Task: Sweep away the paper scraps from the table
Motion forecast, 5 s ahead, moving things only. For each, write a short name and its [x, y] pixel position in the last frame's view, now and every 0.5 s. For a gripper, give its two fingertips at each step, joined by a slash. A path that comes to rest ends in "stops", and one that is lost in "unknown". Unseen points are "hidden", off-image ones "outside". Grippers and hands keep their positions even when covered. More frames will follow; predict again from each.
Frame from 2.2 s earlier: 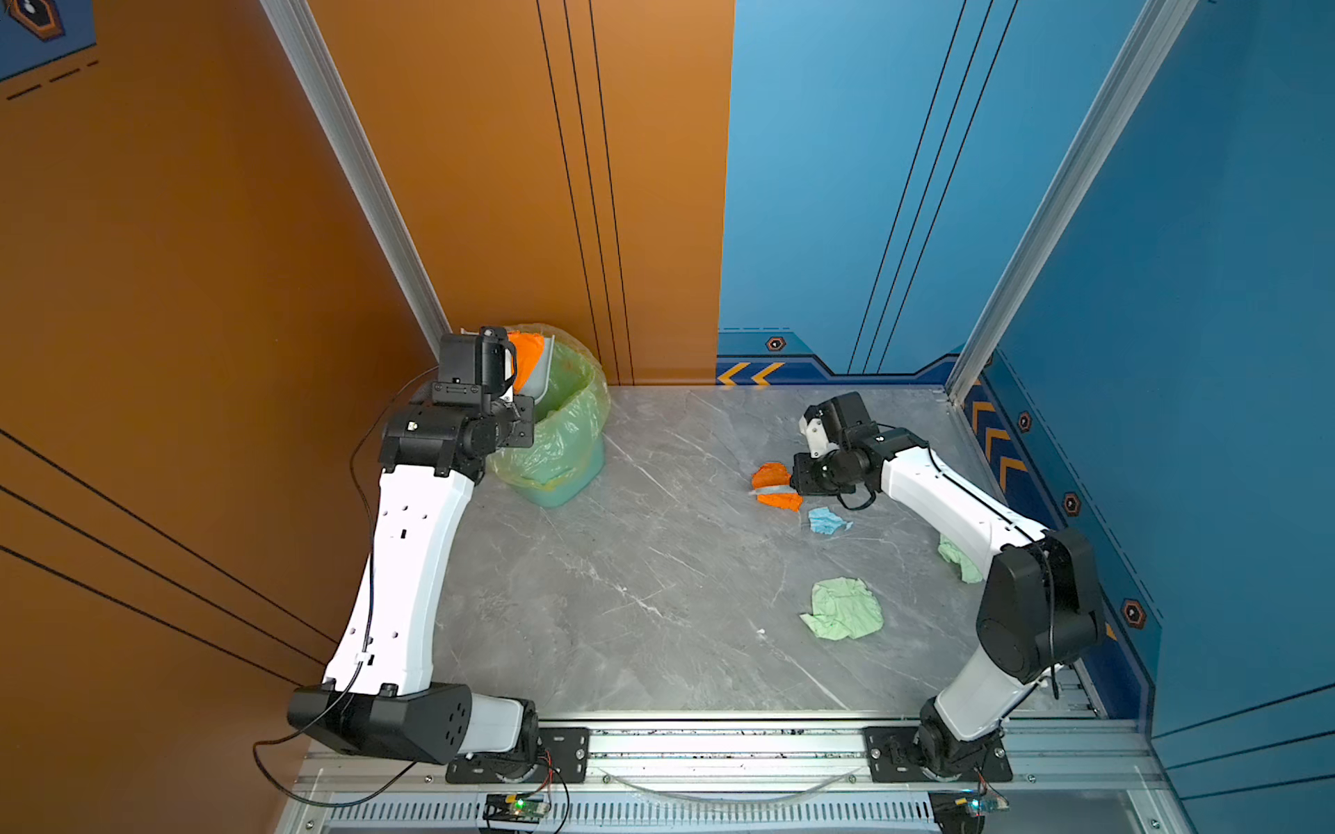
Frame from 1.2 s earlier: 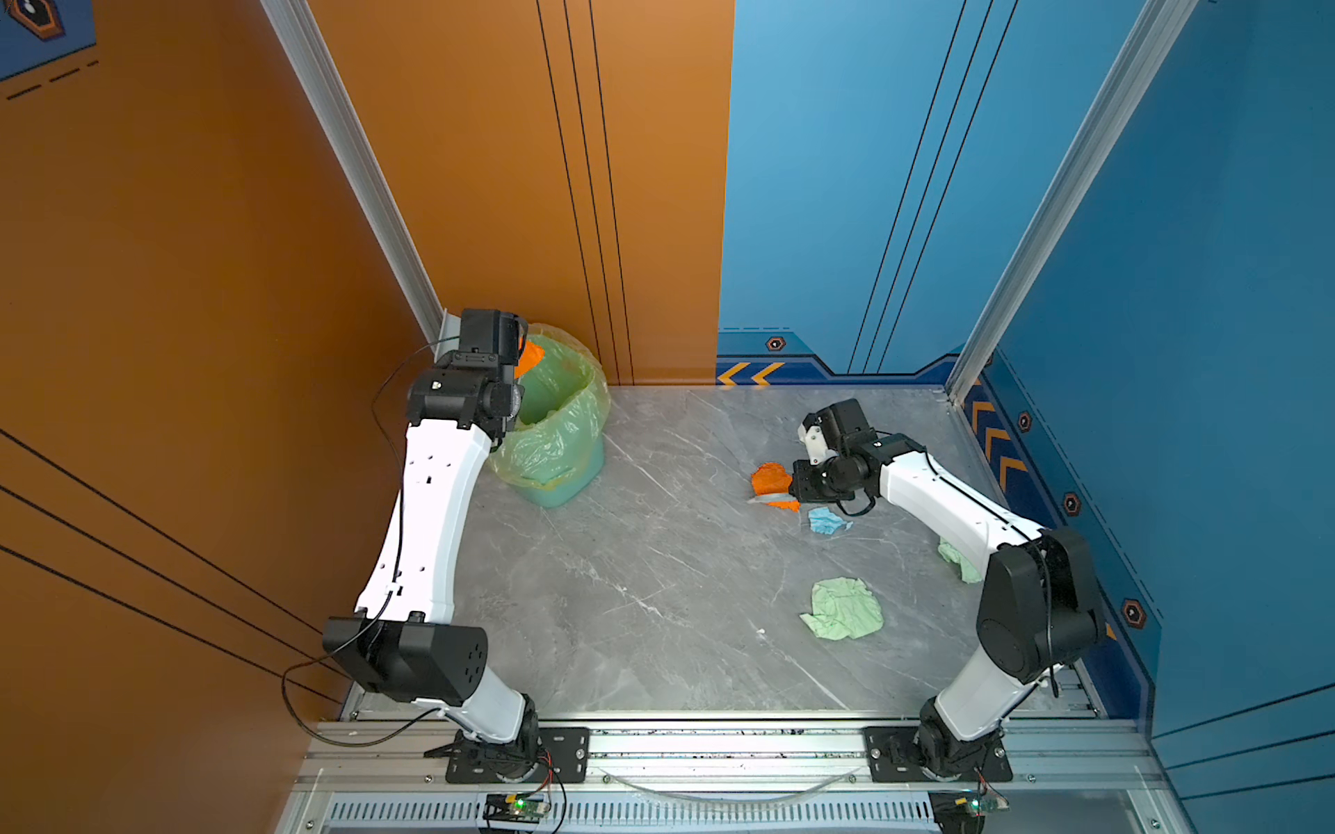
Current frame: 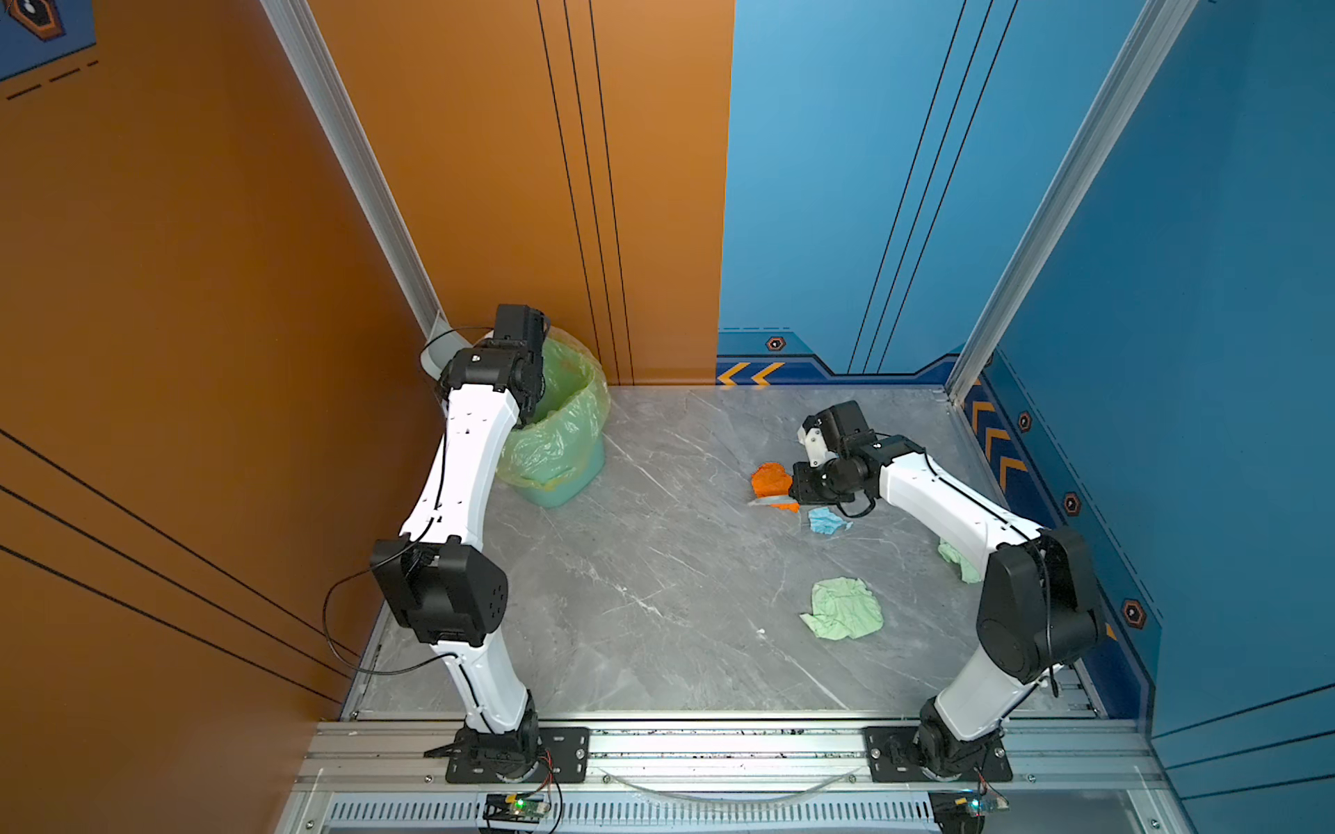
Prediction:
orange paper scrap: [776, 486] [776, 486] [776, 486] [776, 486] [776, 486] [776, 486] [776, 486] [776, 486] [776, 486] [771, 496] [751, 520]
pale grey dustpan: [467, 354] [503, 346] [538, 338] [617, 369] [651, 417] [688, 457] [705, 507] [728, 534] [734, 540] stops
small pale hand brush: [786, 498] [790, 499] [793, 500] [805, 509] [855, 567] [830, 532] [807, 450] [803, 440] [795, 461] [786, 485] [781, 503]
robot's left gripper: [438, 390]/[448, 397] [447, 373]/[457, 380] [490, 365]/[503, 369] [583, 406]/[595, 410] [620, 453]/[630, 456] [658, 491]/[669, 494] [675, 536]/[684, 540] [695, 559]/[704, 563] [704, 565]/[713, 569] stops
robot's right gripper: [791, 493]/[799, 493] [792, 495]/[800, 495] [795, 489]/[803, 489] [815, 503]/[824, 502] [853, 563]/[863, 562] [835, 525]/[845, 524] [817, 446]/[825, 447] [808, 436]/[816, 438] [798, 456]/[806, 458] [787, 479]/[795, 480] [764, 506]/[771, 507]

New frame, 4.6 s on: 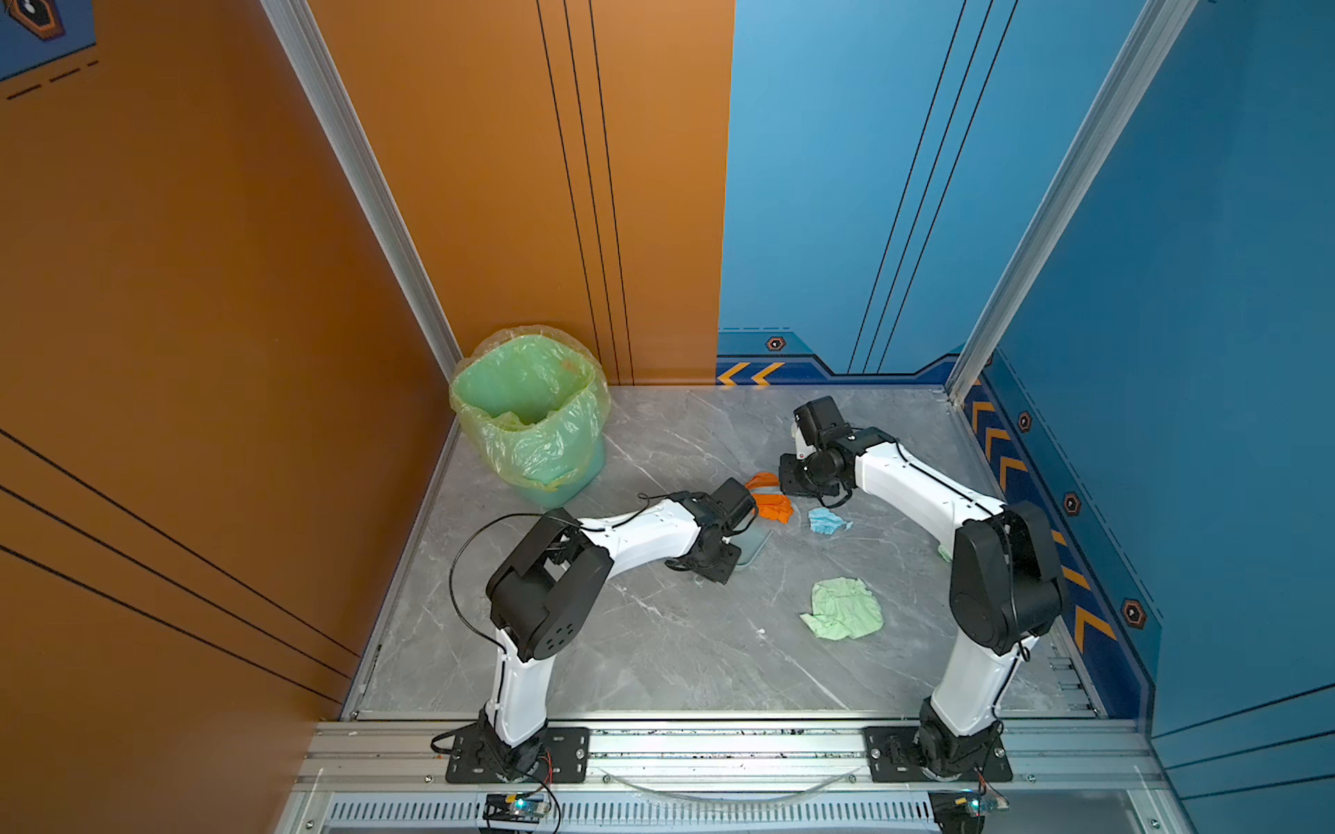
orange paper scrap: [770, 498] [747, 525] [747, 525] [743, 530] [738, 535] [734, 528] [720, 494] [691, 444] [637, 399] [563, 370] [501, 354]
pale grey dustpan: [741, 540] [741, 540] [741, 540] [741, 540] [741, 540] [738, 532] [728, 498] [702, 449] [645, 406] [567, 375] [507, 361]
robot's left gripper: [709, 567]/[718, 571] [710, 567]/[719, 571] [710, 567]/[719, 571] [710, 567]/[719, 571] [710, 567]/[719, 571] [708, 559]/[717, 564] [687, 534]/[696, 539] [659, 483]/[670, 487] [617, 437]/[629, 440] [537, 421]/[550, 422] [481, 403]/[494, 405]
robot's right gripper: [783, 485]/[791, 486] [768, 504]/[776, 505] [782, 473]/[790, 475] [782, 484]/[791, 483] [781, 502]/[789, 501] [797, 484]/[805, 483] [814, 470]/[822, 470] [812, 476]/[820, 477] stops

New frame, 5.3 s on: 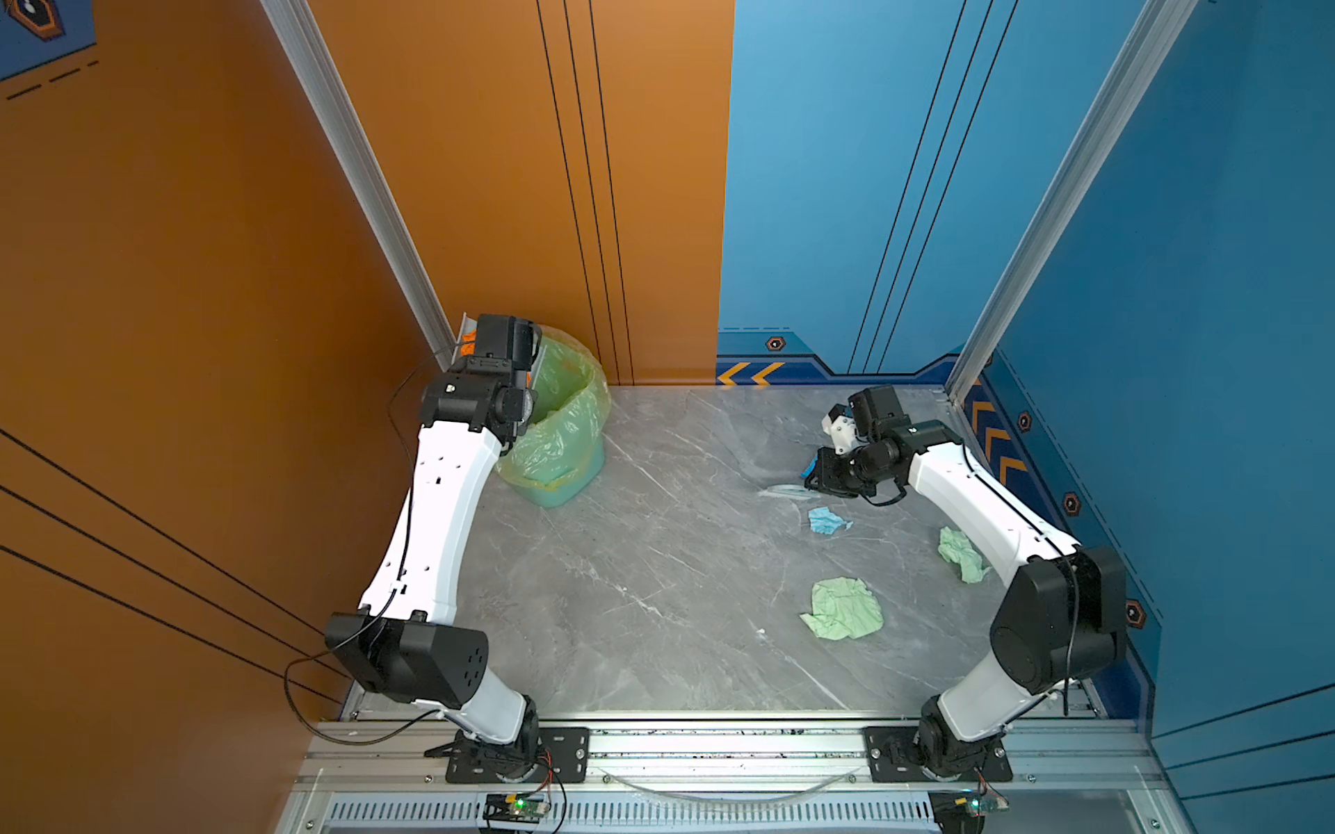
light blue paper scrap: [828, 521] [828, 521] [828, 521] [828, 521] [828, 521] [828, 521] [828, 521] [828, 521] [828, 521] [827, 517] [819, 478]
pale grey dustpan: [494, 359] [492, 352] [490, 346] [506, 343] [521, 339] [548, 348] [583, 364] [633, 400] [681, 439] [706, 477] [723, 507]
small pale hand brush: [797, 490] [795, 494] [793, 498] [795, 502] [798, 505] [811, 501] [831, 492] [844, 489] [847, 512] [842, 524] [834, 485]
robot's left gripper: [480, 400]/[492, 404] [468, 392]/[478, 399] [462, 381]/[470, 391] [462, 381]/[469, 391] [480, 377]/[490, 386] [510, 372]/[524, 376] [571, 397]/[583, 398] [618, 448]/[629, 448] [661, 480]/[672, 482] [676, 511]/[686, 514] [693, 541]/[703, 544]
robot's right gripper: [807, 484]/[815, 486] [805, 486]/[812, 488] [804, 493]/[811, 495] [806, 501]/[814, 503] [808, 501]/[816, 503] [817, 493]/[825, 495] [840, 485]/[849, 487] [857, 482]/[866, 485] [857, 506]/[866, 507] [847, 526]/[857, 528] [834, 467]/[843, 468]

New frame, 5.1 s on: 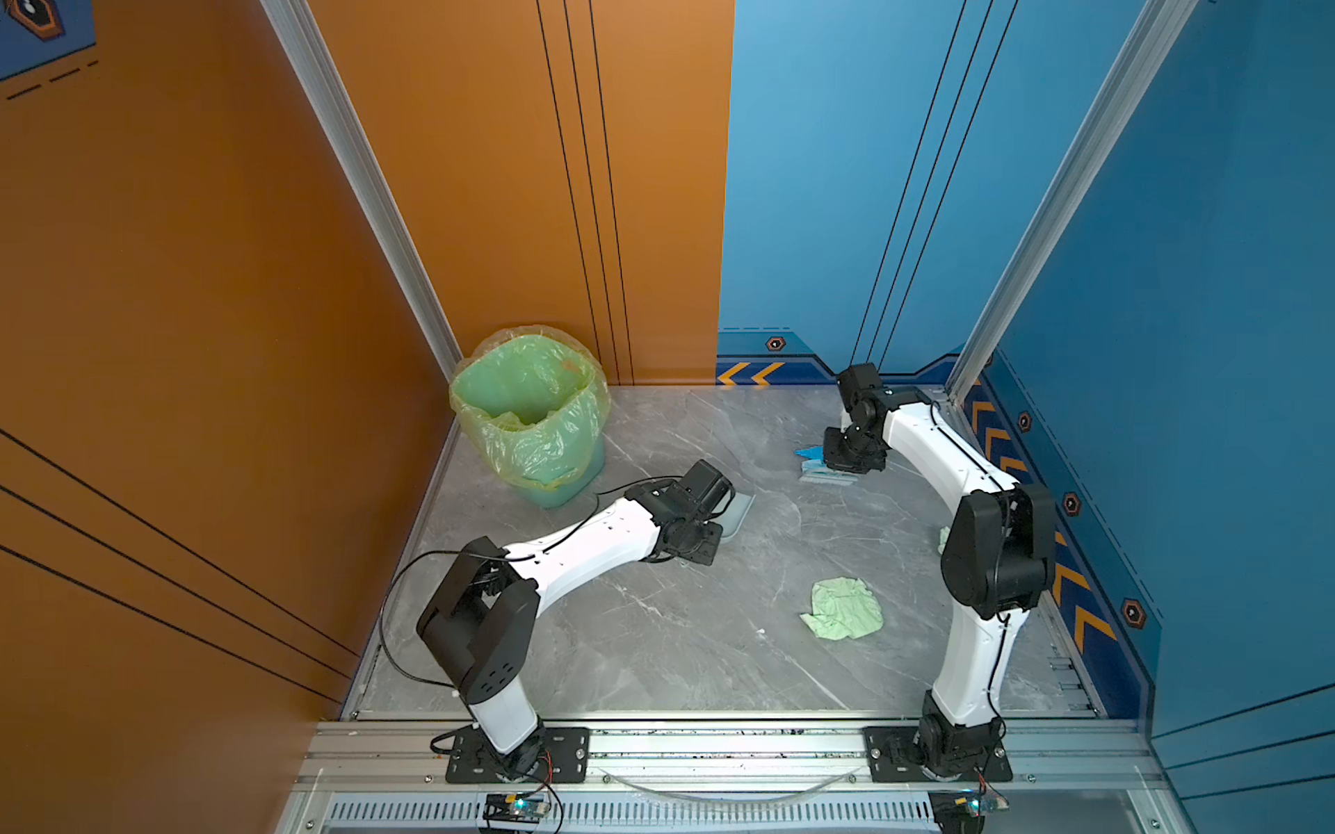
bright blue paper scrap: [820, 452] [820, 452] [820, 452] [818, 462] [812, 484] [799, 500] [799, 500] [799, 500] [786, 521] stops
light blue paper scrap: [818, 469] [818, 469] [818, 469] [817, 478] [816, 499] [805, 525] [805, 525] [805, 525] [797, 536] stops
pale grey dustpan: [726, 513] [728, 532] [746, 539] [756, 543] [763, 546] [770, 546] stops
small pale hand brush: [832, 475] [849, 442] [846, 439] [838, 453] [827, 480] [820, 492] [845, 475] [826, 492] [816, 519] [832, 502] [811, 488]
robot's left gripper: [694, 543]/[704, 546] [697, 561]/[707, 565] [712, 566]/[722, 571] [722, 569]/[731, 573] [731, 572]/[740, 577] [734, 572]/[743, 577] [736, 573]/[744, 578] stops
robot's right gripper: [834, 466]/[843, 467] [855, 435]/[864, 438] [858, 424]/[866, 427] [842, 450]/[850, 452] [833, 476]/[841, 477] [822, 488]/[830, 490] [857, 470]/[866, 473] [837, 486]/[846, 488] [820, 511]/[829, 512] [834, 497]/[843, 499] [815, 483]/[823, 485]

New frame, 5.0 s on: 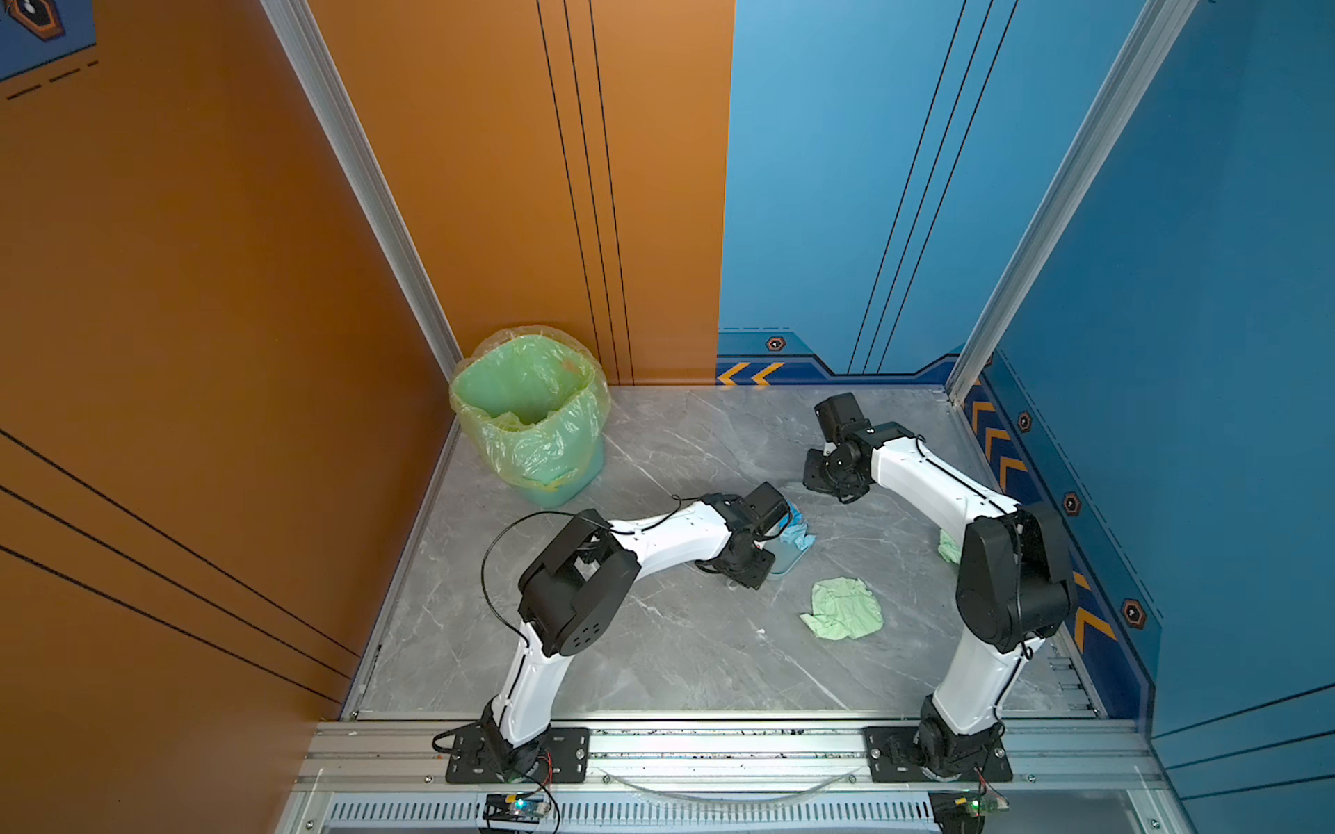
bright blue paper scrap: [786, 521] [778, 528] [775, 531] [772, 532] [762, 517] [747, 492] [695, 440] [615, 367] [557, 332] hidden [494, 354]
light blue paper scrap: [797, 536] [786, 546] [783, 548] [779, 548] [770, 532] [757, 505] [709, 455] [628, 382] [568, 349] [553, 361] hidden
pale grey dustpan: [780, 546] [780, 546] [780, 546] [779, 546] [769, 530] [755, 502] [705, 450] [624, 377] [554, 343] [528, 347] [506, 356]
small pale hand brush: [811, 488] [805, 513] [807, 516] [817, 516] [831, 502] [847, 482] [845, 492] [843, 496] stops
robot's left gripper: [745, 574]/[754, 579] [745, 574]/[754, 579] [745, 574]/[754, 579] [744, 573]/[753, 578] [741, 566]/[750, 571] [716, 530]/[726, 535] [670, 485]/[680, 489] [598, 417]/[610, 419] [535, 384]/[547, 385] [506, 387]/[518, 390] [486, 402]/[497, 408]
robot's right gripper: [815, 483]/[823, 485] [803, 509]/[812, 510] [806, 511]/[815, 512] [806, 520]/[814, 521] [820, 497]/[828, 500] [859, 477]/[866, 481] [858, 487]/[865, 491] [856, 491]/[863, 495] [856, 491]/[863, 495] [853, 491]/[860, 496] [846, 495]/[853, 499]

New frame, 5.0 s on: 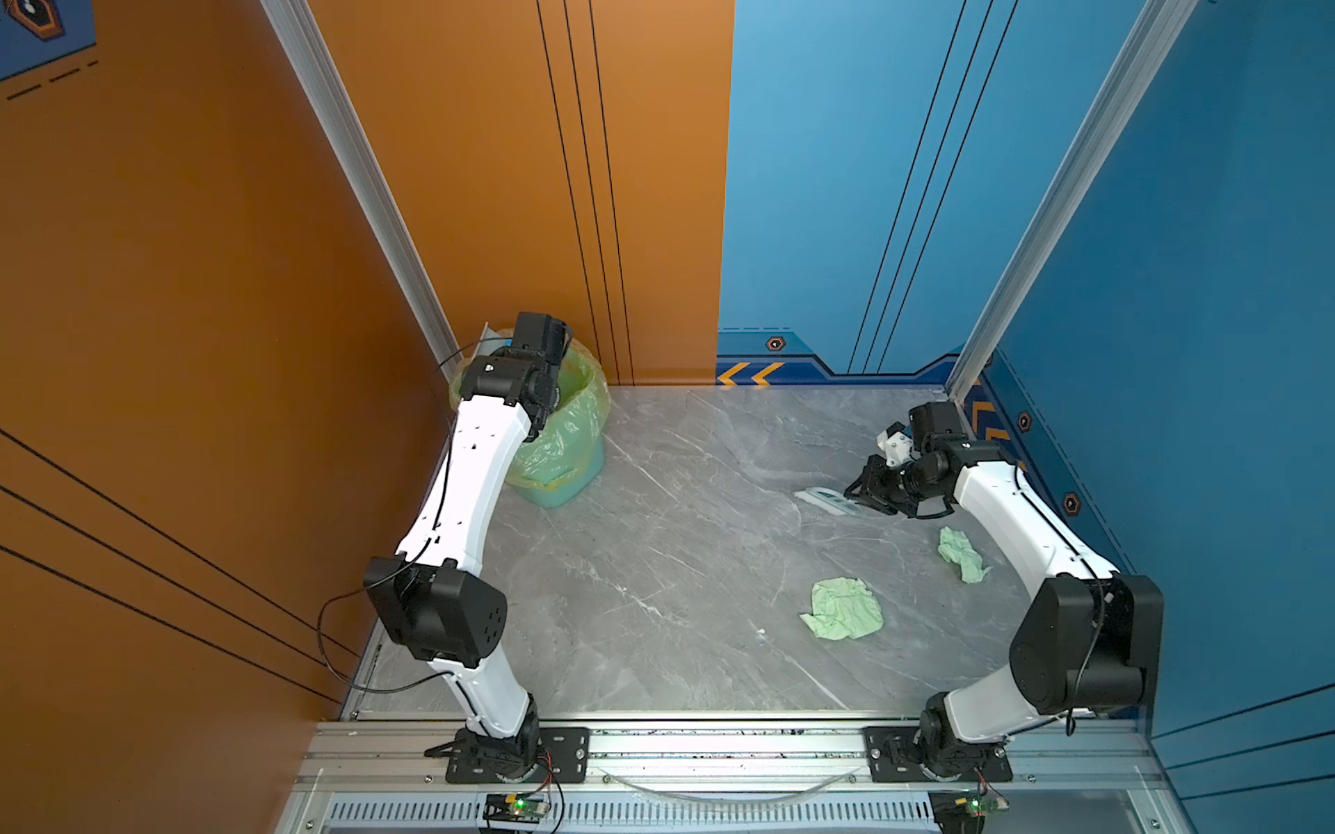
pale grey dustpan: [507, 357] [490, 350] [495, 352] [502, 355] [507, 358] [508, 362] [508, 363] [504, 353] [521, 343] [568, 363] [646, 406]
small pale hand brush: [834, 500] [828, 500] [824, 502] [822, 505] [820, 507] [820, 508] [820, 509] [820, 509] [824, 510] [840, 522] [865, 576]
robot's left gripper: [487, 402]/[498, 408] [468, 392]/[477, 399] [472, 383]/[480, 392] [477, 378]/[484, 388] [479, 383]/[485, 394] [473, 385]/[478, 396] [473, 384]/[478, 395] [470, 377]/[476, 387] [481, 377]/[491, 386] [529, 402]/[540, 407] [616, 441]/[627, 445]
robot's right gripper: [846, 494]/[853, 499] [840, 495]/[847, 499] [836, 499]/[842, 503] [833, 498]/[840, 502] [833, 502]/[839, 507] [834, 504]/[840, 508] [833, 504]/[840, 508] [834, 504]/[840, 508] [837, 502]/[843, 506] [852, 512]/[860, 516] [872, 567]/[882, 569]

